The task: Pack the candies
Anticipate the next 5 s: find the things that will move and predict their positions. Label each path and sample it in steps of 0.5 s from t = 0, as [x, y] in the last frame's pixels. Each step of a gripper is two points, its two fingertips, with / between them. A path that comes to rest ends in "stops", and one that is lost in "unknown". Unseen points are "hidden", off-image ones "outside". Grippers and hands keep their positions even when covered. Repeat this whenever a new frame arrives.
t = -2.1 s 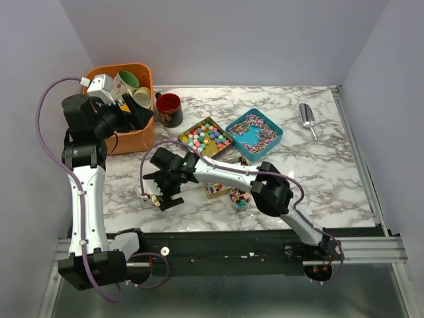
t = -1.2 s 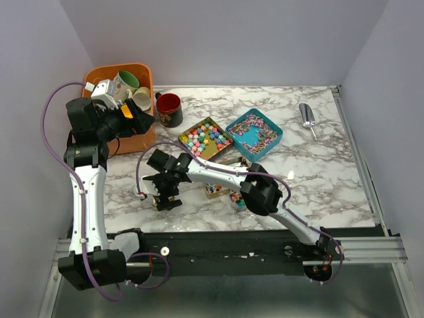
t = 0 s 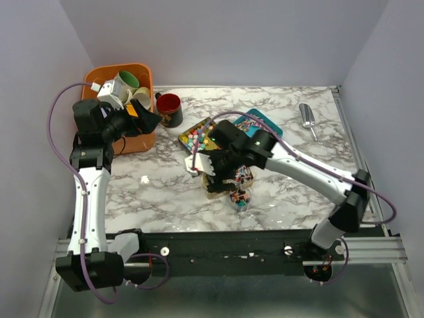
gold jar lid: [221, 181] [248, 196] [248, 195] [243, 189] hidden hidden [243, 194] [242, 194] [241, 193] [242, 193] [245, 193]
robot's left gripper: [143, 118]/[161, 116] [157, 136]/[174, 135] [155, 140]/[172, 139] [154, 140]/[171, 139] [151, 140]/[168, 138] [150, 139]/[167, 137] [155, 144]/[172, 143] [186, 168]/[199, 177] [215, 200]/[222, 220] [225, 203]/[234, 222] [229, 200]/[238, 219]
robot's right gripper: [217, 191]/[210, 169] [250, 207]/[244, 186] [249, 206]/[242, 185] [242, 199]/[235, 178] [243, 207]/[234, 187] [243, 205]/[235, 186] [245, 203]/[238, 183] [249, 203]/[244, 182] [263, 192]/[263, 170] [268, 156]/[282, 137] [271, 148]/[288, 133]

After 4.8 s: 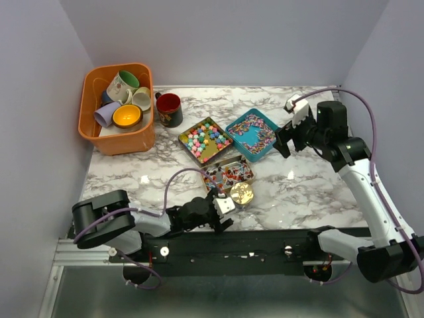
gold jar lid: [242, 193] [250, 193] [256, 194] [257, 195] [254, 197] stops
glass jar of candies: [242, 197] [249, 197] [255, 198] [256, 199] [254, 200] stops
robot's left gripper: [224, 201]/[233, 220] [237, 197]/[246, 216] [249, 191]/[259, 210] [251, 192]/[260, 209] [249, 193]/[258, 210] stops
robot's right gripper: [274, 144]/[292, 129] [266, 165]/[277, 148] [269, 186]/[272, 166] [268, 202]/[264, 187] [261, 201]/[256, 187] [257, 201]/[252, 187] stops

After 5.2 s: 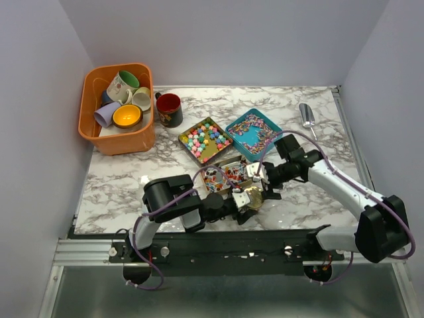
robot's right gripper: [260, 199]/[255, 178] [267, 201]/[256, 181] [264, 203]/[250, 185] [261, 205]/[252, 188] [257, 207]/[257, 189] [269, 202]/[271, 178] [262, 201]/[254, 180] [262, 204]/[251, 186] [261, 209]/[256, 190] [262, 212]/[262, 192] [266, 205]/[262, 182]

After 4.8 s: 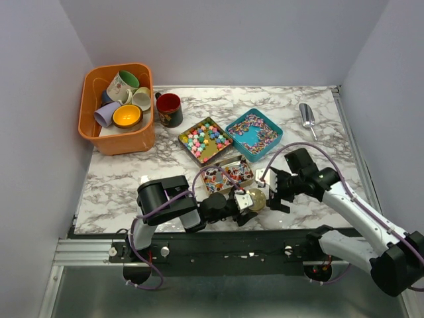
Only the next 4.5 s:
robot's left gripper: [249, 195]/[256, 213] [249, 195]/[256, 213] [249, 195]/[256, 213] [249, 195]/[256, 213] [249, 197]/[256, 215] [247, 197]/[254, 216] [240, 201]/[244, 222] [222, 185]/[230, 204] [198, 148]/[214, 164] [147, 124]/[170, 125]
robot's right gripper: [270, 208]/[271, 185] [261, 202]/[252, 181] [263, 208]/[250, 189] [261, 210]/[252, 192] [258, 211]/[253, 192] [258, 211]/[254, 190] [263, 204]/[262, 182] [271, 186]/[278, 166] [289, 147]/[309, 141] [303, 134]/[327, 133]

